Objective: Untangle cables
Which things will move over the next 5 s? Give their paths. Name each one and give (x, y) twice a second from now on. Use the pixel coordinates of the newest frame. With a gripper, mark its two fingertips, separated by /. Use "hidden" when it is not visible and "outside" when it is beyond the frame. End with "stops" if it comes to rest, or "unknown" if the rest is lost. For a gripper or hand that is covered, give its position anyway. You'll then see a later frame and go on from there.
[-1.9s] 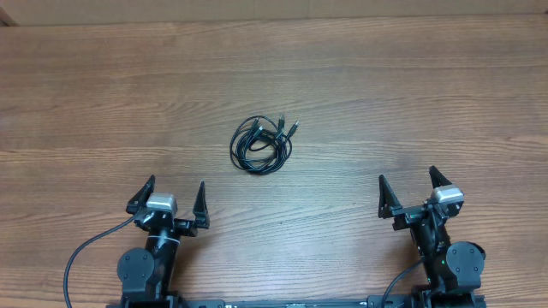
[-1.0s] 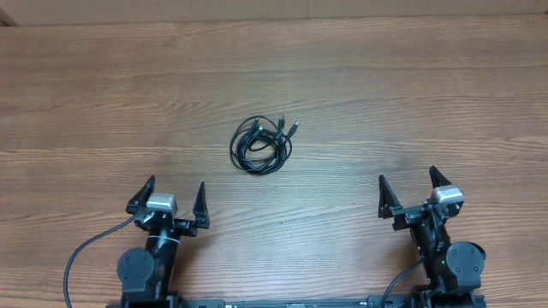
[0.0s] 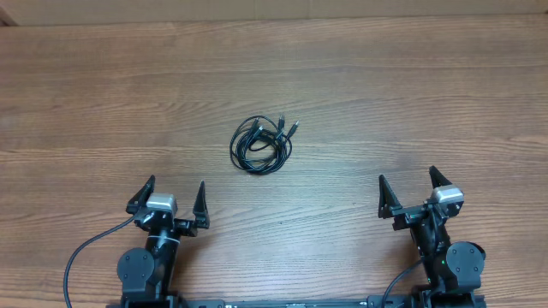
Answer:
robot's left gripper: (156, 178)/(201, 183) (156, 178)/(201, 183) (155, 178)/(201, 183) (153, 177)/(199, 182) (153, 178)/(198, 180) (151, 174)/(196, 177) (149, 153)/(195, 153) (154, 145)/(197, 143) (158, 150)/(200, 150) (170, 149)/(211, 150) (190, 147)/(226, 145)

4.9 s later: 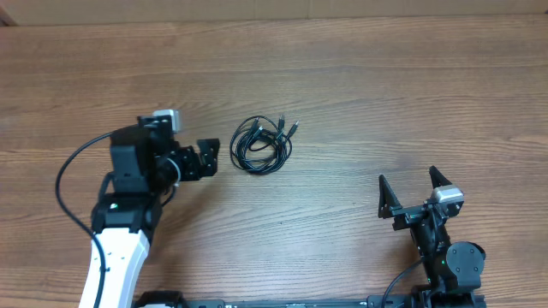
tangled black cable bundle: (262, 145) (262, 145) (262, 145) (262, 145) (263, 145) (264, 143) (265, 142) (288, 137) (310, 133) (327, 145) (341, 158)
robot's left gripper: (181, 146)/(218, 142) (206, 135)/(245, 140) (239, 152)/(271, 167) (248, 159)/(270, 174) (253, 159)/(273, 175) (260, 166)/(269, 173) (276, 144)/(276, 144) (317, 146)/(317, 146) (313, 133)/(313, 133) (329, 146)/(329, 147) (347, 162)/(347, 162)
robot's right gripper: (384, 176)/(429, 168) (384, 178)/(426, 172) (383, 187)/(422, 188) (388, 177)/(428, 186) (398, 161)/(440, 173) (396, 163)/(437, 174) (393, 163)/(435, 174) (365, 163)/(399, 171) (344, 145)/(368, 151) (342, 139)/(361, 151) (347, 136)/(357, 153)

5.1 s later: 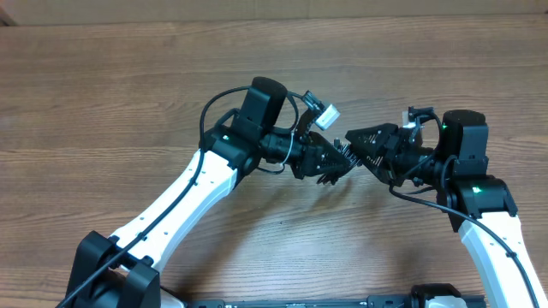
tangled black cable bundle: (344, 160) (347, 152) (349, 147) (354, 145) (355, 145) (354, 151) (335, 148) (321, 132) (317, 128) (315, 131) (317, 134)
robot's left gripper: (348, 164)/(349, 164) (339, 166)/(345, 171) (323, 163)/(334, 171) (337, 165)/(343, 172) (337, 164)/(344, 171) (347, 163)/(354, 171) (341, 155)/(341, 155) (311, 115)/(311, 115) (315, 109)/(315, 109) (317, 109)/(318, 109) (325, 115)/(325, 115)
robot's right gripper: (349, 138)/(355, 151) (352, 145)/(352, 145) (354, 143)/(354, 143) (357, 142)/(357, 142) (358, 141)/(358, 141) (358, 141)/(358, 141) (356, 140)/(366, 159) (363, 143)/(374, 159) (350, 134)/(361, 143) (351, 125)/(362, 132) (331, 123)/(343, 127)

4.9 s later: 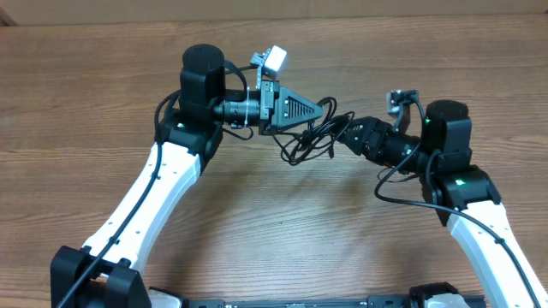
tangled black cable bundle: (314, 134) (328, 134) (311, 121) (304, 145) (281, 158) (263, 169) (276, 170) (281, 166) (279, 164) (277, 165) (273, 166)
robot's left gripper: (322, 113)/(322, 113) (333, 116)/(333, 116) (286, 91)/(286, 91) (275, 122)/(275, 122) (227, 141)/(227, 141) (231, 143)/(231, 143) (271, 140)/(271, 140) (230, 143)/(256, 144) (260, 152)/(277, 161) (263, 164)/(272, 169) (257, 165)/(268, 172)
robot's right gripper: (334, 127)/(346, 133) (352, 136)/(353, 136) (359, 157)/(359, 157) (391, 181)/(391, 181) (407, 182)/(407, 182) (432, 185)/(437, 191) (377, 150)/(395, 162) (373, 158)/(391, 170) stops

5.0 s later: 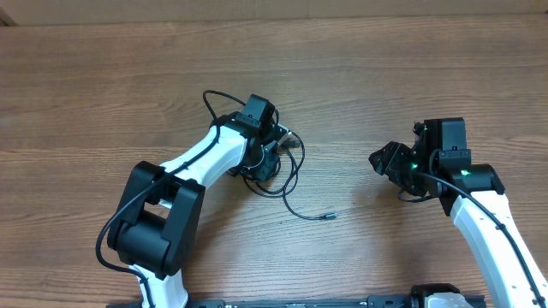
tangled black cable bundle: (273, 166) (290, 157) (311, 150) (329, 151) (334, 171) (337, 194) (337, 197) (336, 200) (318, 178) (294, 148) (289, 155)
robot's left gripper: (257, 165)/(268, 172) (275, 156)/(276, 156) (313, 151)/(313, 151) (334, 157)/(334, 157) (336, 159)/(336, 159) (330, 157)/(331, 157) (301, 163)/(305, 164) (251, 158)/(255, 158) (224, 174)/(229, 174) (241, 170)/(262, 168) (254, 156)/(275, 157)
robot's right gripper: (373, 159)/(391, 171) (370, 158)/(391, 171) (342, 152)/(357, 159) (336, 156)/(351, 162) (347, 159)/(348, 160) (377, 174)/(377, 174) (358, 191)/(378, 202) (344, 205)/(366, 212) (342, 199)/(346, 200) (303, 129)/(303, 129) (301, 133)/(302, 134)

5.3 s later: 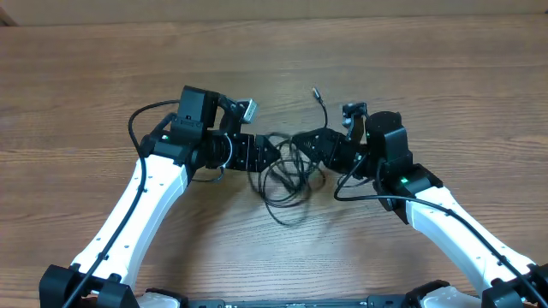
tangled black cable bundle: (289, 172) (292, 171) (292, 171) (292, 170) (293, 170) (296, 157) (295, 165) (287, 176) stops
robot's left gripper: (256, 153)/(279, 154) (259, 163)/(283, 171) (270, 160)/(289, 161) (269, 154)/(288, 158) (291, 157)/(292, 158) (292, 116)/(292, 116) (286, 92)/(286, 92) (308, 77)/(308, 77) (269, 119)/(281, 121) (266, 154)/(283, 153) (279, 180)/(297, 181)
robot's right gripper: (296, 139)/(311, 147) (335, 169)/(364, 192) (361, 162)/(392, 181) (362, 163)/(391, 180) (362, 164)/(391, 181) (358, 156)/(386, 172) (341, 146)/(366, 154) (324, 165)/(347, 169) (340, 181)/(368, 189) (340, 188)/(359, 194) (356, 183)/(356, 183)

